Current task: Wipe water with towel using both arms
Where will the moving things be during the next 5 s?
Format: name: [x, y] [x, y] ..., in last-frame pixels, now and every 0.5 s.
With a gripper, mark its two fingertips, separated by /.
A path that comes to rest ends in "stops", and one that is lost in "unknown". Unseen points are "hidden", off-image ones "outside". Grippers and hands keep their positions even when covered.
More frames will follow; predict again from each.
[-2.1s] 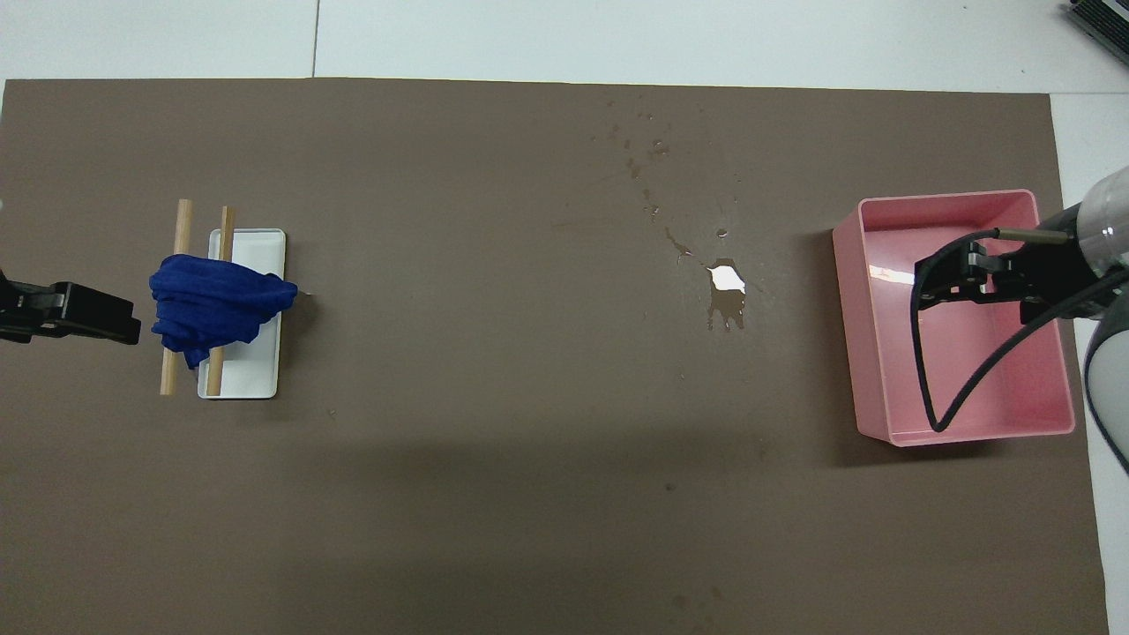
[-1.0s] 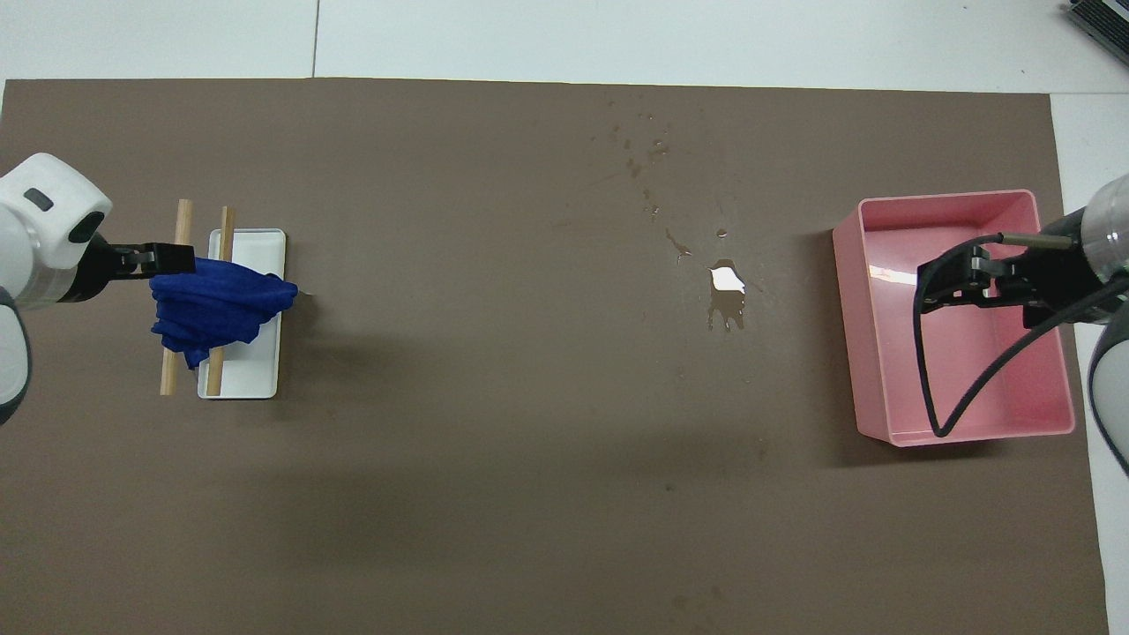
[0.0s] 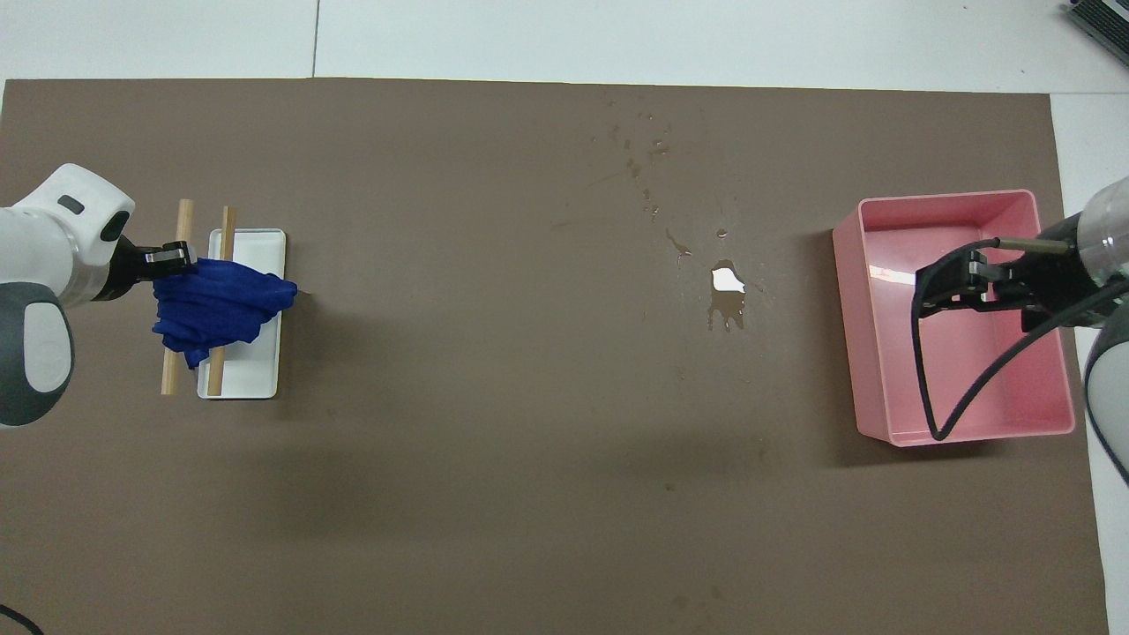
blue towel: [215, 305] [213, 304] [227, 310] [280, 299] [436, 235] [539, 237] [548, 247] [549, 251] [546, 251] [574, 248] [632, 238]
robot's left gripper: [183, 262]/[144, 270] [158, 264]/[150, 265] [157, 286]/[149, 290] [247, 266]/[244, 275] [374, 195]/[377, 204] [500, 209]/[502, 218] [521, 219]/[522, 230] [528, 210]/[528, 222] [527, 204]/[527, 216] [474, 145]/[479, 234] [384, 175]/[336, 253]
robot's right gripper: [1022, 321]/[922, 308] [1021, 326]/[921, 313] [1017, 321]/[917, 309] [920, 307]/[828, 280] [749, 294]/[680, 231] [621, 259]/[580, 169] [576, 228]/[541, 138] [561, 223]/[533, 155] [555, 225]/[548, 210] [579, 214]/[572, 200] [633, 197]/[624, 185]

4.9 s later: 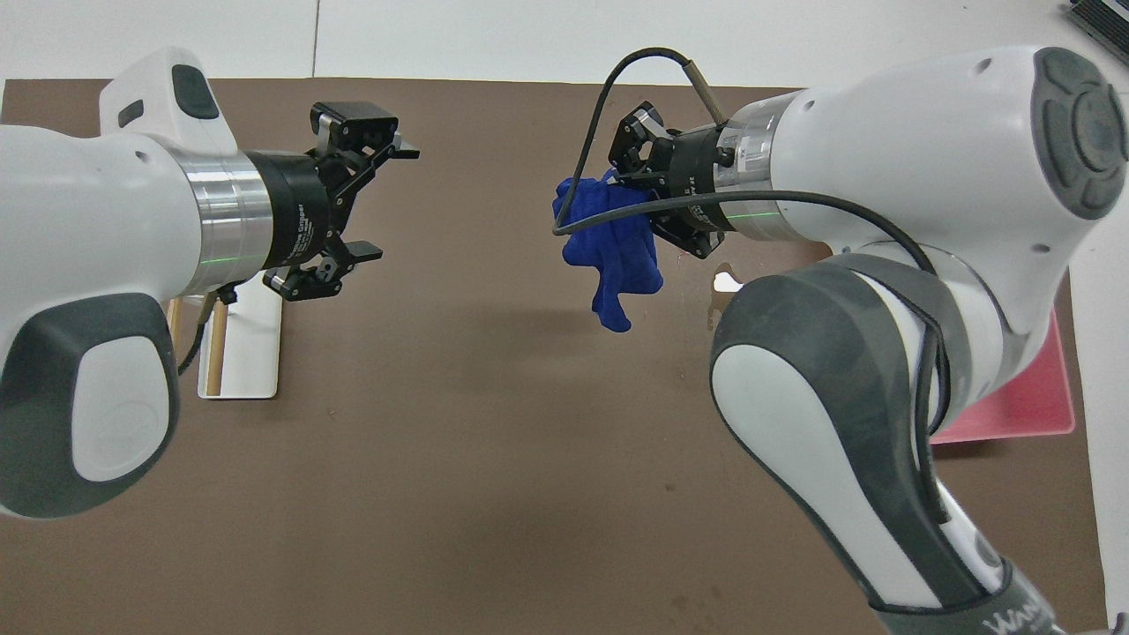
blue towel: [612, 242] [711, 225] [737, 263] [727, 275] [728, 282] [735, 334] [770, 418] [856, 434] [943, 378] [972, 364] [945, 386]
robot's left gripper: [403, 151]/[371, 242] [291, 250]/[200, 272] [187, 299]/[91, 288] [154, 300]/[57, 291] [160, 301]/[65, 293] [157, 284]/[59, 286] stops
robot's right gripper: [619, 199]/[611, 186] [722, 183]/[713, 175] [748, 236]/[740, 231] [732, 265]/[724, 260] [730, 272]/[722, 267] [739, 342]/[731, 338] [775, 438]/[766, 433] [872, 418]/[860, 413] [989, 346]/[975, 341] [1004, 343]/[993, 339] [982, 376]/[964, 369]

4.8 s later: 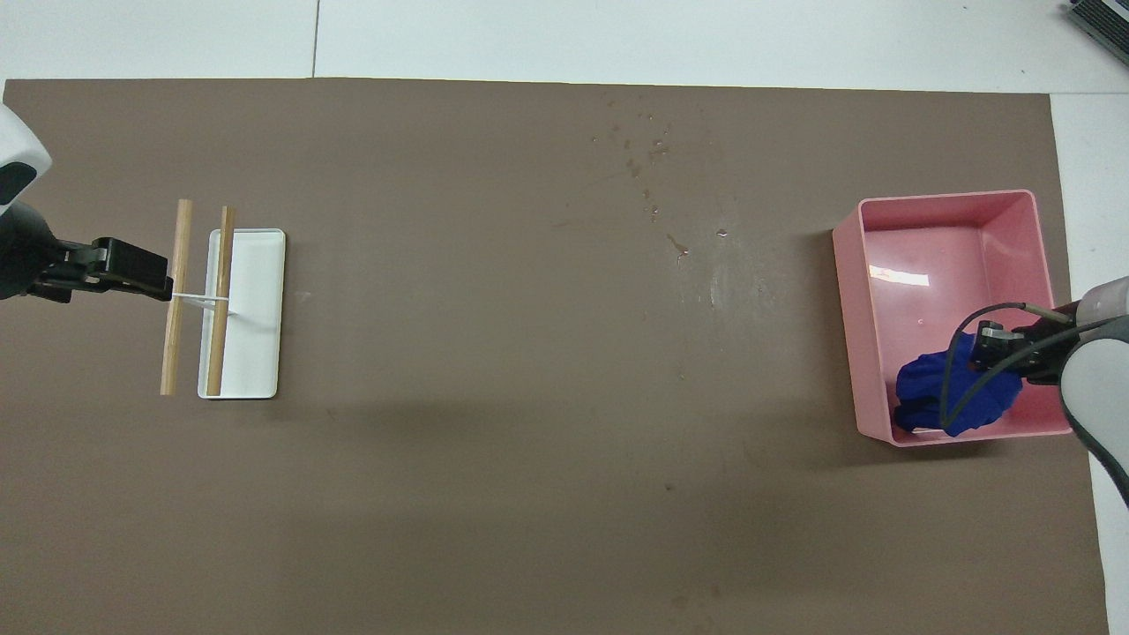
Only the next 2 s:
blue towel: [954, 386] [926, 386] stops
robot's right gripper: [981, 372]/[969, 367] [1025, 366]/[969, 347] [1084, 314]/[991, 298] [1068, 293]/[966, 281] [1059, 304]/[958, 294]

